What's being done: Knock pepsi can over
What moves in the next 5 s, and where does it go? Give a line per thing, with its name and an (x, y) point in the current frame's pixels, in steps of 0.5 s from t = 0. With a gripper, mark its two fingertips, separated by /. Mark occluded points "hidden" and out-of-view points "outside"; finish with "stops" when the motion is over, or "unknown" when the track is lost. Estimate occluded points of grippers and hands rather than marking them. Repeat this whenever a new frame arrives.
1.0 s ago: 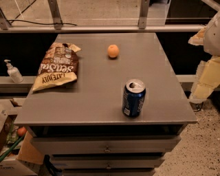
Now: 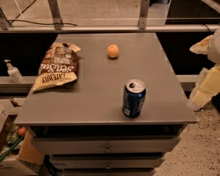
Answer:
blue pepsi can: (134, 98) (134, 98) (134, 98) (134, 98) (134, 98) (134, 98) (133, 97) (128, 92) (121, 82) (123, 71) (130, 66)
robot gripper: (191, 107)/(190, 49) (177, 108)/(182, 57) (163, 106)/(172, 60) (151, 109)/(161, 65) (139, 115)/(151, 72) (135, 119)/(148, 79) (132, 112)/(147, 77) (129, 99)/(145, 68) (125, 79)/(143, 54) (127, 67)/(145, 44) (133, 70)/(149, 45)

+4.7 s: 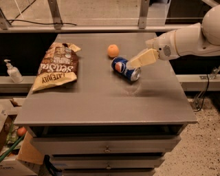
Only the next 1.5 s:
blue pepsi can: (126, 69) (133, 65) (136, 63) (136, 62)
robot gripper: (128, 66)/(146, 42) (135, 72)/(151, 46) (141, 76)/(156, 50) (145, 78)/(159, 51)

